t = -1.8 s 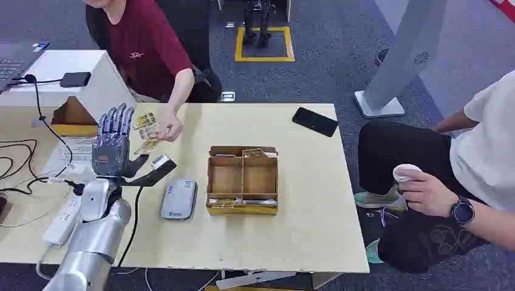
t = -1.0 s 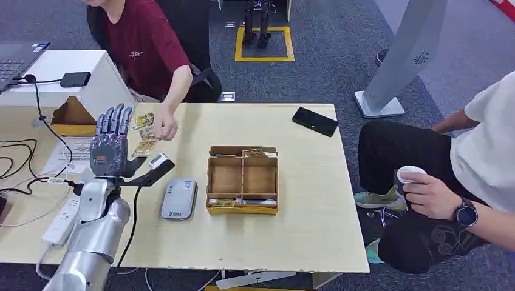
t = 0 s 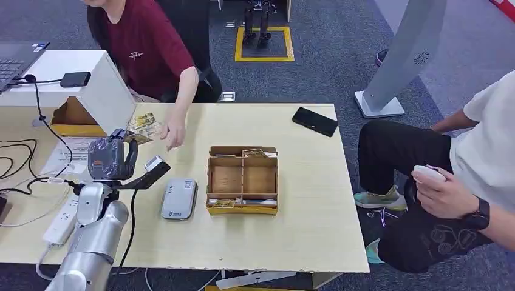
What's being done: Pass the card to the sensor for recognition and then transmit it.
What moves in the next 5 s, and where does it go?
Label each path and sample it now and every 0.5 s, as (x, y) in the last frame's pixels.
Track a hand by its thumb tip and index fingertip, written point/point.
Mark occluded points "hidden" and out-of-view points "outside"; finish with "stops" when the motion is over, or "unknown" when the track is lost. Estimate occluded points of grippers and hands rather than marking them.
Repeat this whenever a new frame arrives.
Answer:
gold translucent card: (136, 137) (135, 138) (136, 143) (136, 156) (135, 178) (144, 182) (152, 185) (165, 184) (175, 177) stops
white handheld device: (429, 175) (446, 189) (471, 200) (501, 206) (509, 208) (492, 196) (475, 183) (457, 173) (447, 182) (458, 189) (472, 193)
robot hand: (134, 141)/(130, 133) (131, 140)/(126, 133) (131, 148)/(122, 142) (133, 161)/(121, 154) (133, 182)/(121, 175) (140, 185)/(130, 178) (148, 189)/(138, 181) (161, 189)/(150, 179) (171, 181)/(161, 172) (170, 180)/(160, 171) (168, 183)/(157, 174)
human hand on the left: (162, 137)/(167, 150) (183, 141)/(192, 150) (178, 146)/(195, 154) (168, 170)/(203, 170) stops
human hand on the right: (431, 168)/(413, 173) (447, 179)/(428, 187) (471, 191)/(450, 199) (506, 198)/(482, 205) (513, 203)/(495, 209) (495, 190)/(476, 195) (478, 176)/(457, 181) (459, 164)/(438, 170) (447, 173)/(428, 180) (459, 180)/(438, 188) (474, 184)/(451, 191)

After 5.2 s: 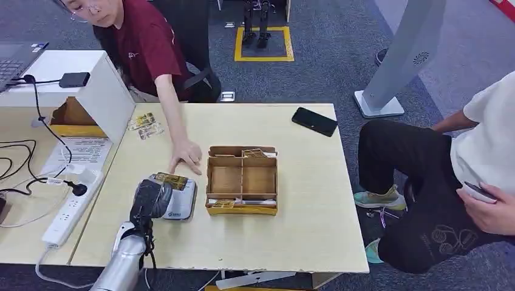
gold translucent card: (171, 181) (167, 185) (167, 186) (170, 187) (174, 189) (177, 190) (179, 189) (182, 188) stops
white handheld device: (479, 193) (472, 190) (462, 188) (454, 190) (446, 194) (438, 198) (434, 202) (430, 206) (427, 209) (426, 211) (425, 213)
robot hand: (167, 185)/(156, 176) (163, 189)/(152, 180) (163, 189)/(152, 180) (164, 190)/(155, 181) (166, 191)/(158, 182) (169, 191)/(161, 183) (173, 190)/(165, 182) (176, 188)/(170, 180) stops
human hand on the left: (171, 173)/(200, 174) (172, 173)/(200, 173) (172, 169)/(198, 172) (174, 165)/(197, 170) (176, 161)/(197, 166) (178, 158)/(197, 164) (180, 158)/(198, 164) (182, 158)/(199, 165) stops
human hand on the right: (480, 184)/(457, 191) (474, 181)/(451, 187) (465, 180)/(442, 187) (455, 182)/(434, 190) (445, 185)/(427, 194) (437, 188)/(421, 198) (433, 193)/(418, 203) (429, 197)/(415, 207) (426, 200)/(412, 210) (424, 203)/(412, 213) (423, 205)/(411, 215)

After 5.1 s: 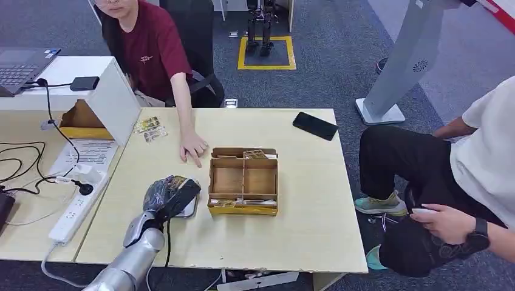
gold translucent card: (183, 186) (181, 184) (173, 176) (146, 147) (130, 136) (128, 132) (130, 128) (139, 133) (136, 136) (130, 137) (127, 136)
white handheld device: (425, 213) (447, 197) (464, 184) (454, 183) (446, 182) (460, 182) (486, 180) (487, 183) (475, 186) (468, 189) (463, 190)
robot hand: (179, 187)/(173, 178) (177, 187)/(170, 180) (171, 181)/(161, 175) (146, 154)/(135, 152) (132, 144)/(121, 143) (131, 140)/(119, 139) (132, 135)/(120, 134) (138, 142)/(127, 141) (135, 144)/(124, 144) (130, 145)/(119, 145) (127, 144)/(116, 144)
human hand on the left: (183, 161)/(200, 166) (182, 163)/(199, 168) (180, 160)/(196, 165) (166, 141)/(169, 145) (148, 126)/(138, 129) (148, 120)/(136, 126) (149, 118)/(138, 123) (155, 124)/(146, 130) (152, 127)/(143, 133) (148, 128)/(138, 133) (150, 128)/(142, 132)
human hand on the right: (423, 205)/(411, 215) (450, 191)/(429, 197) (470, 179)/(443, 181) (458, 176)/(434, 181) (449, 174)/(426, 181) (464, 173)/(439, 180) (491, 172)/(465, 175) (492, 174)/(465, 179) (478, 178)/(454, 184) (472, 181)/(448, 186) (468, 181)/(443, 188)

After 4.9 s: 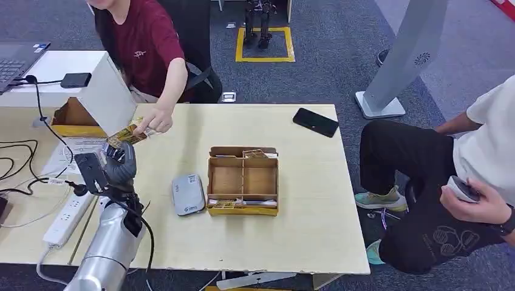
gold translucent card: (127, 136) (127, 135) (167, 154) (174, 155) (179, 155) (183, 154) (181, 153) (174, 150) (160, 143) (143, 134) (139, 132)
white handheld device: (463, 190) (462, 192) (462, 192) (466, 190) hidden hidden (511, 165) (505, 165) (497, 165) (491, 164) (486, 163)
robot hand: (127, 144)/(116, 144) (126, 143)/(115, 144) (140, 143)/(122, 140) (141, 144)/(115, 147) (143, 146)/(113, 143) (144, 148)/(111, 139) (159, 168)/(118, 139) (171, 188)/(129, 146) (179, 200)/(146, 157) (185, 208)/(166, 168) (191, 214)/(180, 175)
human hand on the left: (145, 129)/(134, 133) (171, 127)/(175, 130) (159, 132)/(170, 140) (166, 158)/(173, 158) (171, 156)/(180, 158) (177, 155)/(188, 158) (178, 152)/(185, 157) (171, 149)/(177, 154) (153, 143)/(161, 148) (133, 134)/(142, 140) (132, 128)/(138, 137)
human hand on the right: (468, 181)/(443, 187) (467, 183)/(443, 191) (467, 185)/(443, 191) (470, 180)/(446, 189) (490, 179)/(475, 189) (510, 179)/(504, 188) (509, 165)/(505, 178) (498, 158)/(496, 174) (489, 157)/(488, 174) (482, 157)/(482, 173) (477, 156)/(477, 172)

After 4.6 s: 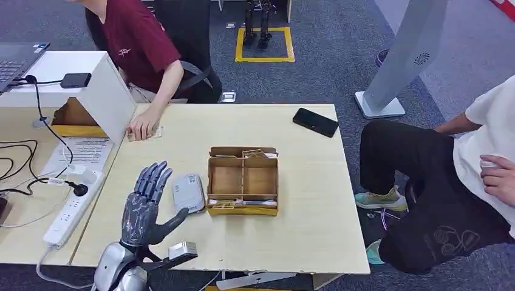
gold translucent card: (140, 133) (139, 132) (137, 131) (138, 129) (138, 123) (139, 122) (139, 122) (139, 122) (139, 122) (141, 121) (159, 121)
pale printed card: (150, 132) (146, 131) (142, 130) (139, 129) (138, 123) stops
white handheld device: (490, 164) (485, 163) (479, 163) (472, 162) (463, 159) (458, 156) (455, 155) (453, 154) stops
robot hand: (187, 210)/(171, 170) (193, 216)/(183, 176) (198, 222)/(195, 182) (202, 225)/(199, 186) (210, 229)/(205, 188) (220, 228)/(215, 186) (223, 225)/(218, 184) (224, 225)/(219, 184) (226, 223)/(220, 181) stops
human hand on the left: (129, 132)/(138, 139) (132, 127)/(138, 137) (136, 123)/(138, 134) (138, 121)/(138, 133) (130, 115)/(128, 127) (137, 113)/(134, 125) (138, 117)/(140, 125) (134, 113)/(137, 122) (146, 118)/(145, 127) (145, 115)/(143, 126) (163, 114)/(163, 123)
human hand on the right: (481, 157)/(481, 173) (475, 156)/(476, 171) (470, 155)/(471, 170) (464, 154)/(466, 167) (455, 152)/(456, 166) (450, 149)/(451, 162) (447, 149)/(449, 162) (445, 148)/(447, 161) (443, 148)/(444, 161) stops

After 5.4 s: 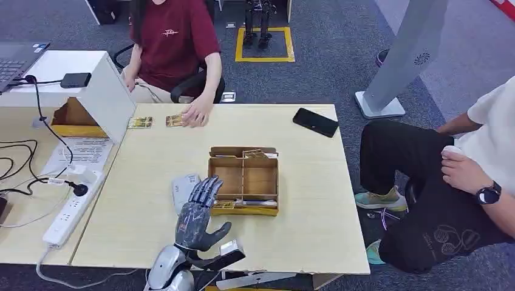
gold translucent card: (178, 121) (172, 120) (169, 120) (169, 120) (169, 120) (164, 121) (142, 118) stops
gold patterned card: (223, 203) (224, 204) (224, 204) (221, 202) (213, 197) (182, 248) (175, 256) hidden hidden hidden (170, 250)
yellow printed card: (140, 122) (140, 123) (141, 124) (150, 124) (168, 121) (163, 121) (142, 118) stops
pale printed card: (140, 122) (140, 123) (141, 124) (150, 124) (168, 121) (163, 121) (142, 118) stops
white handheld device: (452, 153) (453, 154) (467, 145) (492, 129) (503, 125) (501, 128) (505, 132) (501, 134) (496, 136) (486, 137) (482, 137)
robot hand: (229, 223)/(221, 181) (222, 213)/(222, 194) (217, 207)/(222, 203) (214, 202)/(219, 198) (204, 189)/(210, 187) (198, 160)/(206, 158) (192, 156)/(200, 154) (217, 183)/(214, 157) (238, 207)/(227, 162) (240, 215)/(238, 171) (246, 223)/(256, 186)
human hand on the left: (182, 113)/(183, 121) (152, 116)/(153, 125) (133, 117)/(138, 127) (142, 115)/(151, 127) (166, 115)/(171, 125) (162, 115)/(167, 125) (134, 114)/(136, 123) (143, 112)/(145, 125) (150, 110)/(152, 125) (150, 107)/(153, 119) (150, 106)/(152, 117)
human hand on the right: (445, 151)/(442, 155) (448, 152)/(443, 156) (463, 143)/(456, 145) (487, 126)/(478, 127) (499, 123)/(489, 123) (498, 125)/(488, 125) (498, 124)/(492, 139) (494, 126)/(489, 141) (489, 129)/(485, 142) (478, 130)/(476, 143) (474, 130)/(473, 142)

